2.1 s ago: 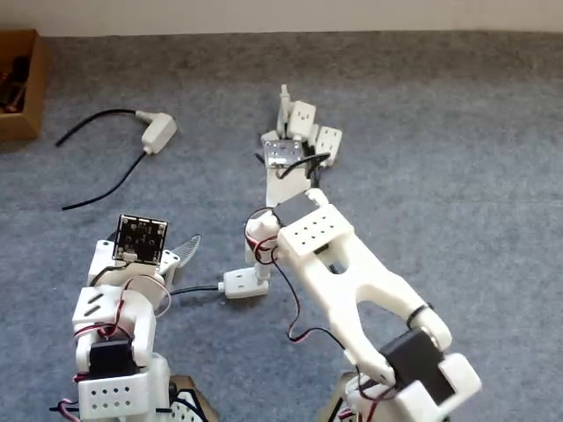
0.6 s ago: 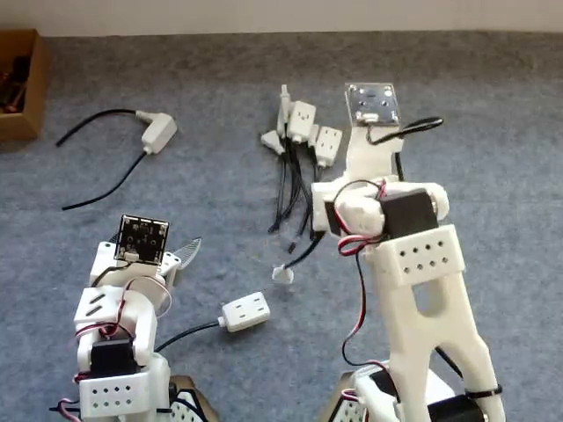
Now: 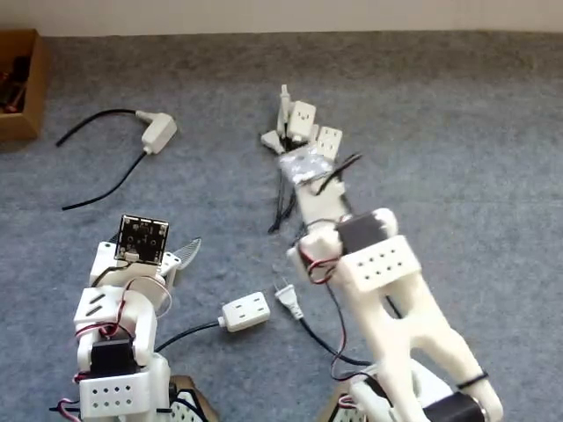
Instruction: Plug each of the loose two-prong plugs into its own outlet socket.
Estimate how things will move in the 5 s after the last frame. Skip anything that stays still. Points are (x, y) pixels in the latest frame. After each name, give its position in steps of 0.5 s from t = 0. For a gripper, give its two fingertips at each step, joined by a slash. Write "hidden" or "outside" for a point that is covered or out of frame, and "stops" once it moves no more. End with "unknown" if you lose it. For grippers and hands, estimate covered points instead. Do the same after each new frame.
white two-prong plug with black cord: (289, 302) (289, 302) (289, 302) (289, 302) (289, 302) (281, 296) (260, 282) (239, 268) (238, 265) (254, 255) (263, 241)
left gripper: (123, 230)/(201, 237) (123, 230)/(201, 237) (123, 230)/(201, 237) (123, 230)/(201, 237) (123, 230)/(201, 237) (122, 228)/(201, 235) (119, 222)/(198, 230) (116, 215)/(196, 225) (126, 217)/(209, 228) (147, 217)/(233, 232) (164, 218)/(250, 236)
right gripper: (310, 259)/(339, 246) (287, 303)/(313, 283) (286, 309)/(310, 289) (285, 311)/(305, 294) (284, 308)/(299, 297) (276, 303)/(290, 292) (255, 293)/(269, 280) (234, 282)/(248, 269) (236, 280)/(249, 266) (253, 270)/(266, 256) (259, 257)/(273, 244)

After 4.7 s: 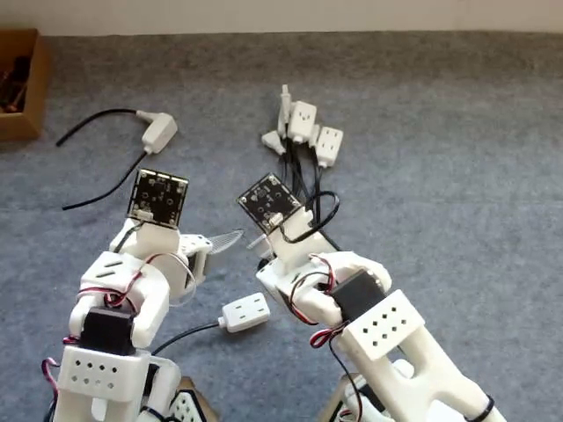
white two-prong plug with black cord: (262, 246) (263, 237) (259, 244) (254, 252) (253, 255) (254, 254) (261, 258) (271, 291) (264, 295) stops
left gripper: (157, 215)/(243, 231) (169, 220)/(255, 240) (158, 216)/(243, 232) (158, 218)/(242, 232) (161, 221)/(244, 236) (161, 223)/(243, 239) (139, 225)/(219, 236) (75, 232)/(157, 217) (63, 240)/(142, 221) (55, 247)/(133, 224) (49, 251)/(126, 227)
right gripper: (259, 263)/(273, 249) (259, 253)/(274, 241) (259, 259)/(272, 247) (252, 265)/(265, 252) (249, 265)/(263, 252) (250, 263)/(264, 251) (256, 267)/(270, 255) (266, 294)/(280, 283) (259, 296)/(273, 286) stops

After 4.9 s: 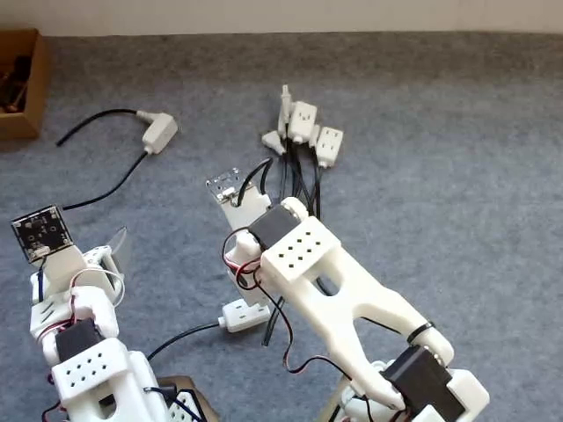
white two-prong plug with black cord: (262, 297) (262, 297) (260, 295) (258, 295) (256, 296) (255, 296) (255, 297) (255, 296) (255, 296) (254, 297) (248, 302)
right gripper: (258, 298)/(272, 288) (258, 298)/(272, 288) (256, 296)/(270, 285) (254, 296)/(268, 285) (252, 297)/(266, 286) (251, 297)/(265, 287) (250, 298)/(264, 287) (250, 297)/(264, 287) (250, 297)/(264, 286) (248, 298)/(262, 287) (242, 304)/(256, 293)

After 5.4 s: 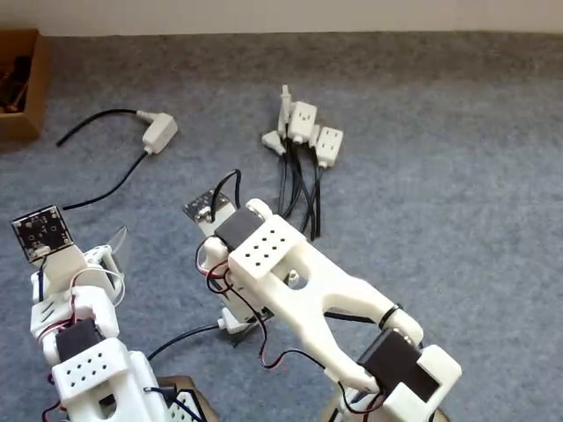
white two-prong plug with black cord: (249, 306) (254, 293) (254, 293) (256, 294) (254, 294) (251, 297) (255, 296) (257, 295) (254, 297) stops
right gripper: (244, 308)/(258, 297) (249, 294)/(263, 283) (248, 294)/(262, 284) (251, 295)/(265, 285) (249, 295)/(263, 284) (246, 298)/(260, 287) (250, 297)/(264, 287) (252, 296)/(266, 286) (249, 298)/(263, 288) stops

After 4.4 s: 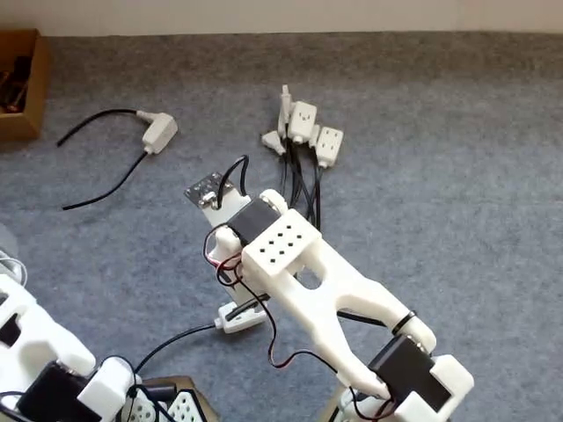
white two-prong plug with black cord: (252, 298) (251, 298) (250, 299) (249, 304) (250, 309) (250, 309) (249, 308) (252, 302) stops
left gripper: outside outside outside outside outside outside (9, 261)/(26, 230) (57, 223)/(107, 216) (108, 180)/(184, 195) (154, 228)/(189, 272) (221, 284)/(227, 338)
right gripper: (246, 300)/(260, 289) (246, 300)/(260, 290) (245, 301)/(259, 290) (244, 306)/(258, 295) (245, 310)/(259, 300) (245, 313)/(260, 301) (264, 294)/(287, 280) (367, 196)/(422, 177) (403, 264)/(465, 264) (401, 293)/(464, 297) (400, 295)/(463, 298)

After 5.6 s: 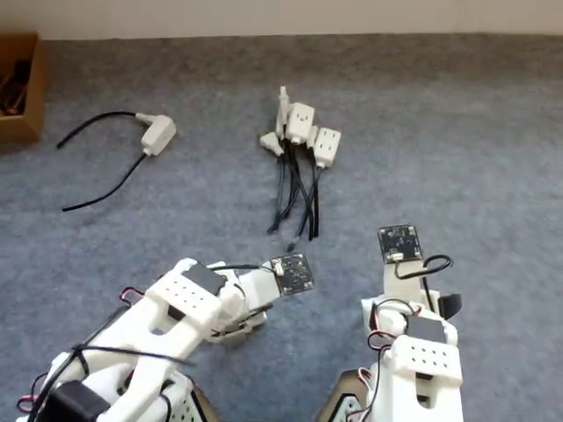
white outlet socket with black cord: (239, 320) (182, 253) (119, 181) (110, 145) (128, 156) stops
white outlet socket with black cord: (299, 123) (297, 120) (296, 120) (296, 120) (296, 120) (296, 120) (296, 120) hidden (286, 116) (263, 119) (245, 121)
left gripper: (234, 308)/(240, 339) (174, 242)/(183, 269) (108, 173)/(128, 190) (97, 139)/(121, 151) (110, 127)/(158, 144) (172, 104)/(220, 121) (254, 119)/(293, 147) (276, 132)/(296, 162) (269, 143)/(283, 156) (248, 154)/(262, 167) (230, 163)/(245, 176)

